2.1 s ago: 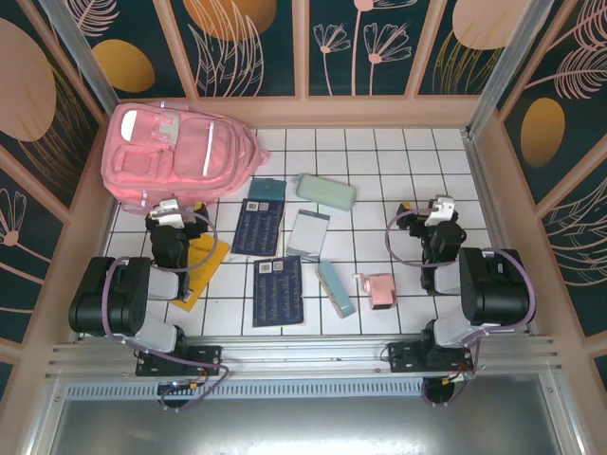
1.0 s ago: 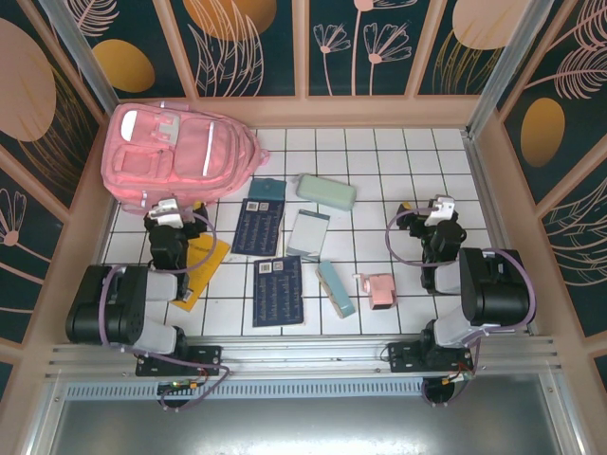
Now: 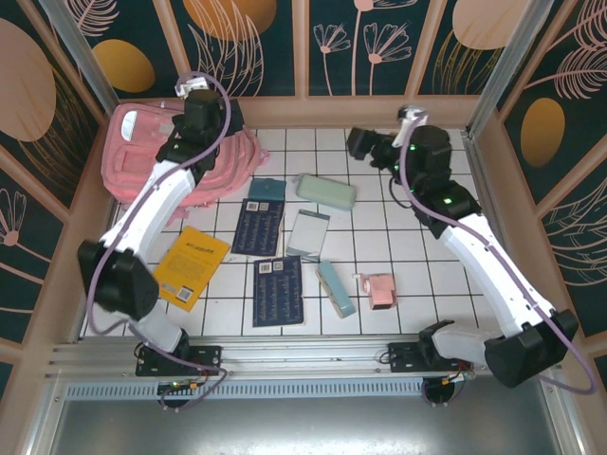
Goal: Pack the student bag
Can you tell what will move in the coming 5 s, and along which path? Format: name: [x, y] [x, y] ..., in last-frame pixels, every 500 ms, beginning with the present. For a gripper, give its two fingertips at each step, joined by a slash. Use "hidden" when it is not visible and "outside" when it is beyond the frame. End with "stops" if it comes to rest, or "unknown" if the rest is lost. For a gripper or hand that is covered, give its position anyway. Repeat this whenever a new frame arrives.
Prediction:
pink backpack: [180, 156] [181, 156] [182, 156] [195, 153] [211, 145] [256, 157] [285, 172] [291, 182] [290, 190] [293, 197] [294, 198]
robot's left gripper: [190, 117]/[227, 106] [198, 136]/[223, 126] [215, 147]/[234, 139] [220, 145]/[220, 145] [200, 102]/[200, 102] [252, 113]/[252, 113] [291, 128]/[291, 128] [298, 148]/[299, 149] [303, 155]/[303, 156] [307, 163]/[308, 163] [307, 166]/[307, 166]
robot's right gripper: [356, 130]/[390, 135] [332, 174]/[358, 172] [330, 182]/[351, 178] [327, 183]/[346, 180] [326, 178]/[345, 174] [332, 156]/[354, 152] [341, 141]/[357, 147] [347, 163]/[361, 173] [341, 189]/[356, 201] [331, 165]/[343, 175] [321, 171]/[332, 181]

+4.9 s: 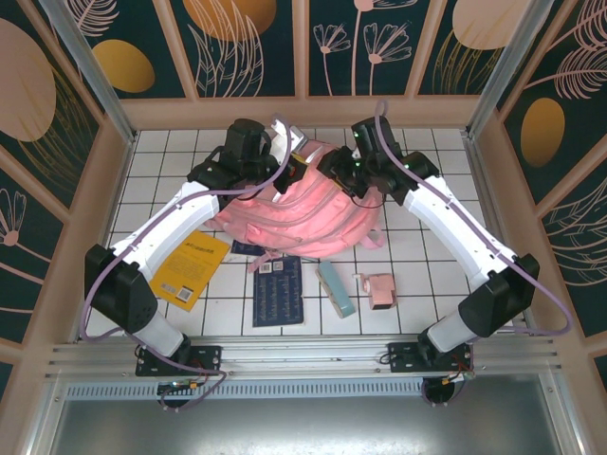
pink backpack: [295, 198] [292, 198] [290, 197] [302, 183] [299, 178] [298, 179] [297, 179] [294, 180] [289, 182] [283, 183] [279, 186]
robot's left gripper: [307, 165]/[307, 165] [306, 172]/[306, 173] [279, 149]/[299, 160] [263, 230]/[277, 231] [276, 238]/[289, 238] [276, 236]/[289, 237] [282, 229]/[286, 230] [286, 231]/[287, 231] [303, 237]/[304, 237] [319, 237]/[320, 237] [319, 237]/[332, 237]
robot's right gripper: [322, 170]/[333, 180] [316, 177]/[319, 181] [319, 178]/[319, 178] [333, 159]/[334, 159] [330, 153]/[330, 153] [327, 155]/[327, 155] [326, 155]/[326, 156] [324, 156]/[325, 156] [317, 166]/[317, 167] [310, 171]/[311, 171] [307, 177]/[307, 178]

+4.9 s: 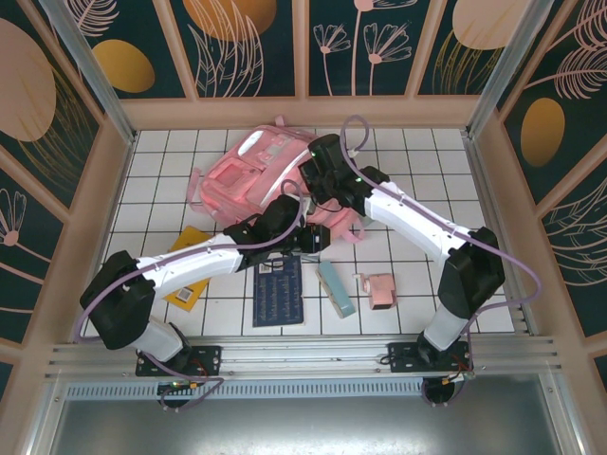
robot's left gripper: [322, 236]/[330, 236] [309, 226]/[332, 233] [271, 197]/[295, 207] [278, 194]/[299, 204] [292, 192]/[293, 193] [293, 186]/[294, 186] stops
robot's right gripper: [306, 174]/[306, 175] [311, 182]/[311, 183] [314, 184]/[314, 184] [311, 182]/[311, 182] [308, 174]/[312, 179] [321, 178]/[337, 181] [309, 249]/[325, 240] [321, 240]/[333, 237] [315, 240]/[327, 237] [319, 238]/[326, 237] [323, 231]/[323, 231]

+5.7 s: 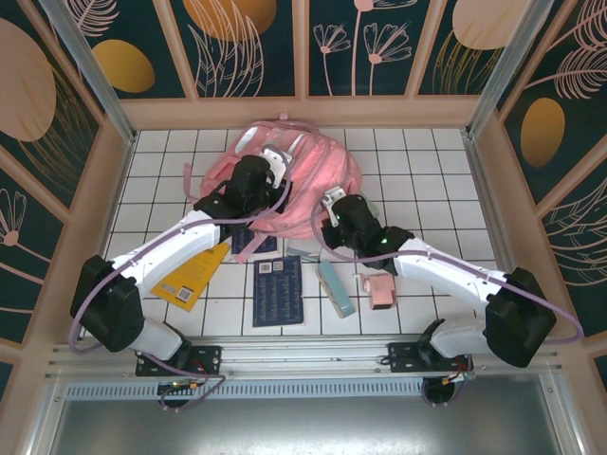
pink backpack: [284, 179] [279, 175] [275, 172] [274, 172] [278, 175] [282, 185] [271, 202] [259, 212] [247, 219] stops
yellow book: [188, 268] [188, 268] [188, 268] [188, 268] [188, 268] [188, 268] [188, 268] [181, 269] [173, 269] stops
robot's left gripper: [287, 181]/[288, 181] [283, 181]/[284, 182] [282, 181]/[283, 181] [285, 185]/[286, 185] [286, 192]/[287, 193] [283, 193]/[284, 194] [258, 156]/[284, 178] [239, 190]/[263, 181] [232, 256]/[242, 235] [227, 245]/[233, 227] [229, 250]/[235, 233]
robot's right gripper: [329, 219]/[329, 219] [339, 209]/[339, 208] [352, 186]/[352, 186] [353, 175]/[354, 175] [354, 164]/[354, 163] [355, 152]/[355, 152] [331, 189]/[331, 189] [290, 227]/[290, 227] [277, 244]/[278, 244] [278, 249]/[278, 249] [279, 250]/[279, 250]

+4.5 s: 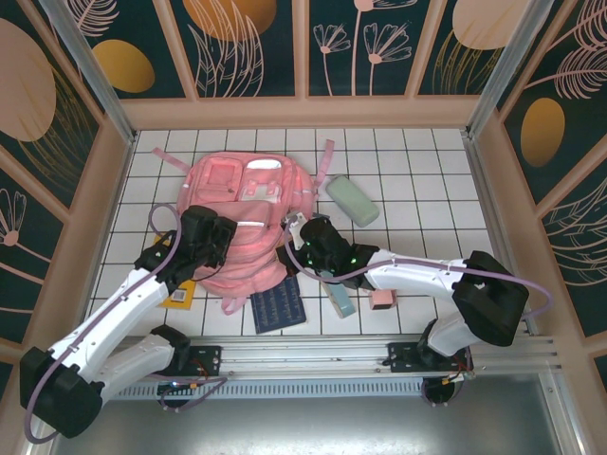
robot's left gripper: [227, 245]/[233, 227] [229, 250]/[235, 233] [228, 255]/[233, 238] [229, 258]/[234, 242] [226, 243]/[228, 237] [224, 229]/[224, 228] [216, 214]/[216, 214] [216, 211]/[216, 210] [216, 209]/[216, 209] [214, 204]/[214, 204] [208, 199]/[208, 198]
robot's right gripper: [278, 249]/[278, 249] [279, 250]/[279, 249] [278, 252]/[279, 251] [278, 253]/[278, 252] [276, 256]/[276, 256] [282, 261]/[283, 260] [297, 242]/[297, 242] [277, 264]/[284, 257] [266, 265]/[272, 257] [272, 255]/[272, 255] [295, 238]/[295, 238]

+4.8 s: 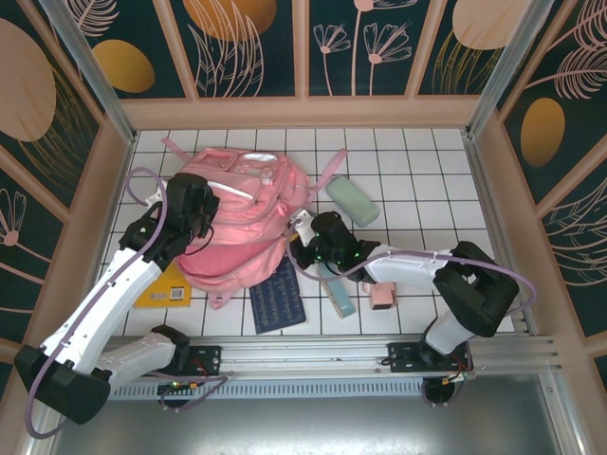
pink backpack: [239, 217] [236, 213] [235, 210] [240, 208] [242, 206] [242, 205] [242, 197] [242, 195] [243, 194] [229, 175] [211, 148]
robot's left gripper: [208, 200]/[209, 199] [207, 195]/[207, 195] [211, 182]/[211, 181] [224, 171]/[224, 170] [224, 170]/[224, 170] [217, 163]/[228, 148] [222, 171]/[260, 182] [215, 180]/[242, 194] [224, 176]/[226, 177] [195, 105]/[197, 105] [165, 87]/[166, 86]
robot's right gripper: [288, 243]/[288, 242] [306, 220]/[306, 220] [298, 192]/[313, 188] [282, 190]/[298, 190] [251, 199]/[258, 216] [263, 178]/[264, 178] [265, 164]/[265, 165] [266, 166]/[266, 166] [263, 156]/[265, 163] [285, 124]/[294, 132] [306, 155]/[321, 157]

